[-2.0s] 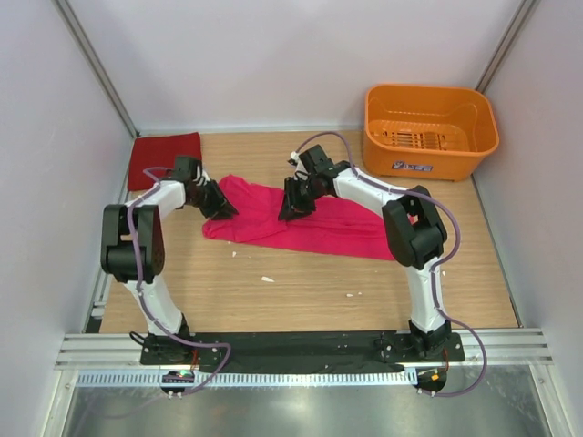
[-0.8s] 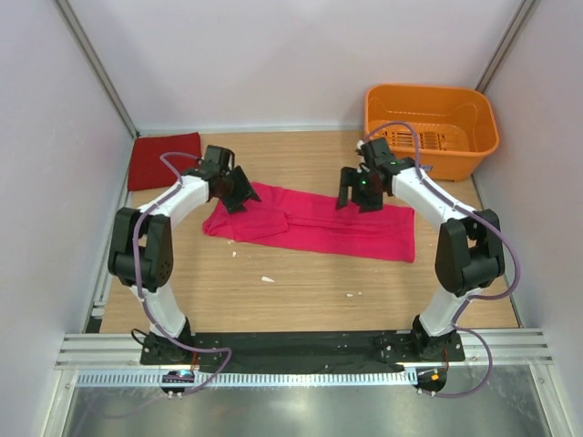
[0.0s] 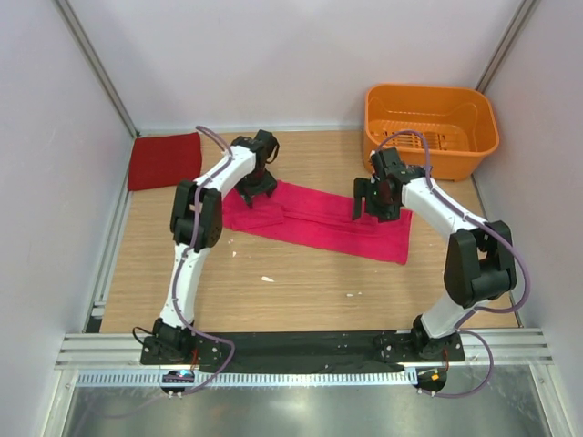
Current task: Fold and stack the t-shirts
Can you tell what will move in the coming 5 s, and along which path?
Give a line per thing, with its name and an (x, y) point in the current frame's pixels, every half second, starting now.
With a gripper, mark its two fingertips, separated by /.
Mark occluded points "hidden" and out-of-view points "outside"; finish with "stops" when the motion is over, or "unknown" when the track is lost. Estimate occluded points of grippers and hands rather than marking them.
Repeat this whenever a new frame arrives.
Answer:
pink t-shirt: (312, 220) (314, 218) (314, 219) (297, 227) (298, 225) (299, 222) (304, 220) (304, 219) (292, 222) (285, 224) (285, 224)
robot's left gripper: (251, 207)/(267, 197) (249, 185)/(267, 184) (252, 174)/(271, 176) (258, 168)/(277, 173) (248, 153)/(267, 143) (255, 168)/(268, 156) (278, 162)/(294, 153) (262, 146)/(284, 134) (234, 217)/(258, 210) (229, 278)/(247, 269) (250, 305)/(264, 298)
robot's right gripper: (354, 218)/(378, 221) (351, 220)/(375, 221) (344, 234)/(368, 234) (316, 273)/(341, 272) (327, 237)/(357, 234) (350, 242)/(381, 242) (332, 252)/(359, 250) (316, 270)/(340, 265) (295, 274)/(320, 271) (286, 274)/(312, 273) (323, 301)/(339, 301)

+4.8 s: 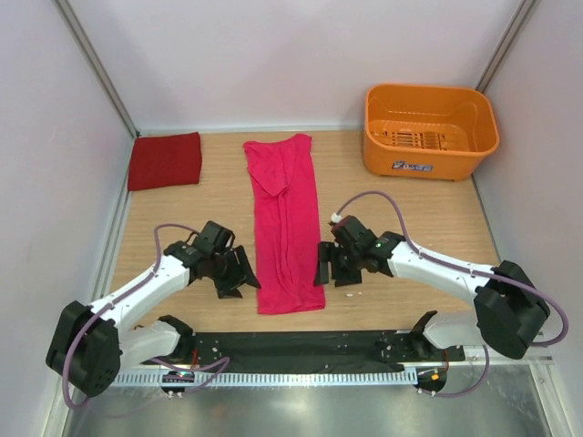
pink t-shirt: (285, 224) (285, 224) (285, 224) (285, 224) (286, 229) (286, 227) (285, 220) (285, 207) (285, 200) stops
robot's left gripper: (243, 295)/(259, 286) (255, 306)/(268, 302) (253, 306)/(264, 302) (255, 307)/(262, 305) (254, 310)/(254, 310) (250, 319)/(250, 319) (260, 292)/(260, 292) (257, 219)/(257, 219) (256, 204)/(256, 204) (254, 205)/(256, 203) (266, 205)/(269, 202)
robot's right gripper: (314, 284)/(334, 285) (323, 303)/(337, 303) (322, 304)/(334, 304) (319, 305)/(329, 305) (324, 308)/(324, 308) (328, 319)/(328, 319) (327, 288)/(327, 288) (320, 218)/(320, 218) (318, 201)/(318, 201) (314, 199)/(318, 200) (313, 207)/(318, 208)

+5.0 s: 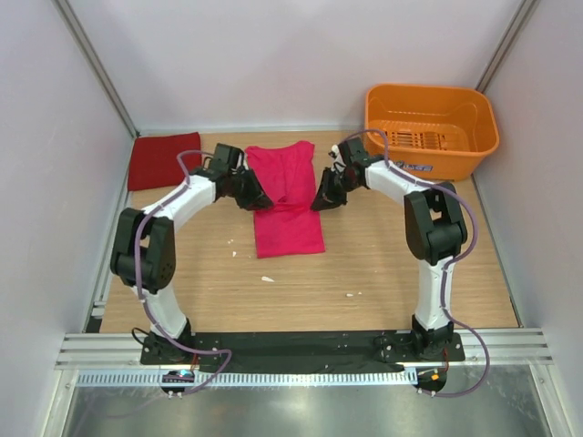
pink t-shirt: (285, 199) (285, 199) (285, 199) (285, 199) (285, 199) (285, 199) (285, 199) (285, 199) (285, 199) (284, 202) (283, 221)
robot's left gripper: (269, 206)/(272, 204) (287, 212)/(289, 210) (279, 199)/(282, 197) (270, 199)/(275, 196) (258, 250)/(272, 242) (254, 268)/(263, 248) (259, 262)/(260, 242) (260, 257)/(261, 242) (259, 256)/(260, 246) (260, 252)/(260, 252) (253, 273)/(253, 273)
robot's right gripper: (311, 209)/(314, 210) (290, 211)/(290, 211) (293, 179)/(293, 179) (300, 204)/(301, 204) (313, 215)/(329, 220) (325, 243)/(338, 257) (323, 239)/(331, 252) (320, 239)/(326, 252) (319, 240)/(323, 250) (320, 249)/(320, 249) (322, 275)/(322, 275)

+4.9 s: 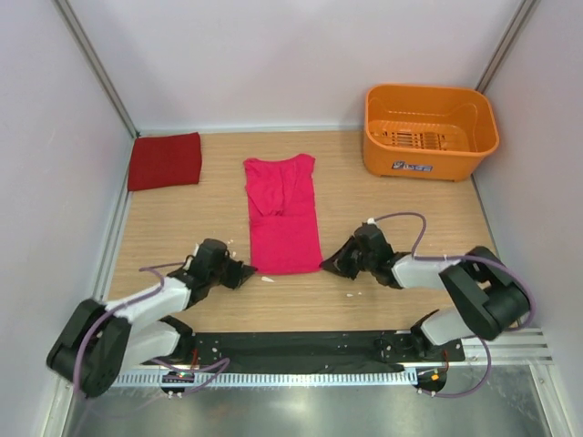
pink t-shirt: (282, 215) (288, 244) (289, 231) (285, 220) (287, 213) (288, 204) (288, 200) (285, 202) (289, 219) (289, 235) (289, 239)
robot's left gripper: (253, 268)/(253, 268) (250, 299)/(250, 299) (256, 261)/(256, 261) (253, 208)/(253, 208) (263, 177)/(263, 177) (268, 164)/(269, 163) (261, 159)/(269, 153) (263, 200)/(269, 196) (267, 234)/(272, 232) (244, 232)/(268, 222) (242, 230)/(264, 222)
robot's right gripper: (322, 266)/(322, 266) (322, 301)/(322, 301) (329, 260)/(329, 260) (322, 216)/(322, 216) (323, 190)/(323, 190) (322, 182)/(323, 182) (331, 163)/(343, 168) (293, 202)/(299, 202) (308, 242)/(309, 242) (326, 259)/(344, 260) (331, 261)/(351, 261)

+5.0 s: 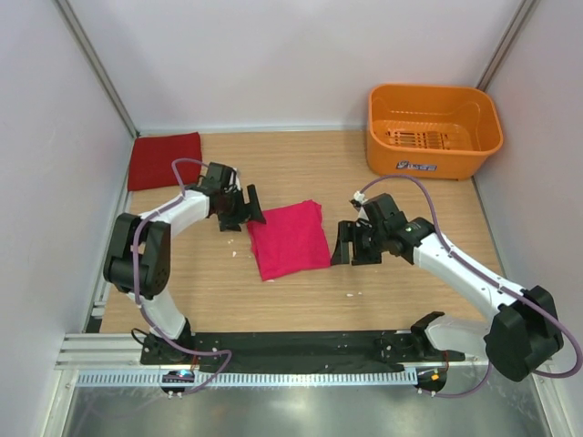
pink t-shirt: (289, 239) (289, 239) (289, 239) (294, 240) (278, 228) (260, 214) (221, 191) (203, 164) (189, 148) (179, 148) (172, 150)
robot's left gripper: (242, 229)/(265, 221) (249, 224)/(268, 218) (241, 227)/(262, 221) (256, 222)/(269, 216) (266, 220)/(267, 220) (244, 187)/(244, 187) (206, 160)/(206, 160) (189, 130)/(189, 130) (185, 121)/(185, 121) (166, 115)/(166, 115) (168, 119)/(168, 119)
robot's right gripper: (332, 262)/(351, 263) (334, 268)/(353, 268) (333, 270)/(351, 270) (333, 272)/(350, 273) (333, 273)/(351, 274) (335, 276)/(352, 277) (336, 283)/(354, 285) (336, 285)/(353, 287) (340, 280)/(356, 283) stops

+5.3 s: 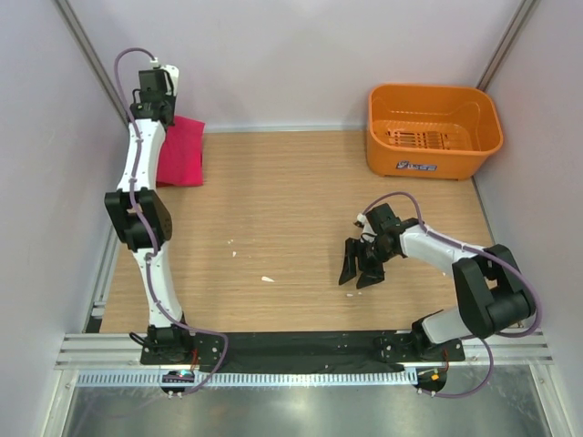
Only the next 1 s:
robot's left gripper: (160, 119)/(160, 119) (141, 133)/(160, 135) (138, 113)/(170, 113)
robot's right gripper: (341, 282)/(357, 286) (341, 281)/(357, 285) (343, 270)/(360, 273)

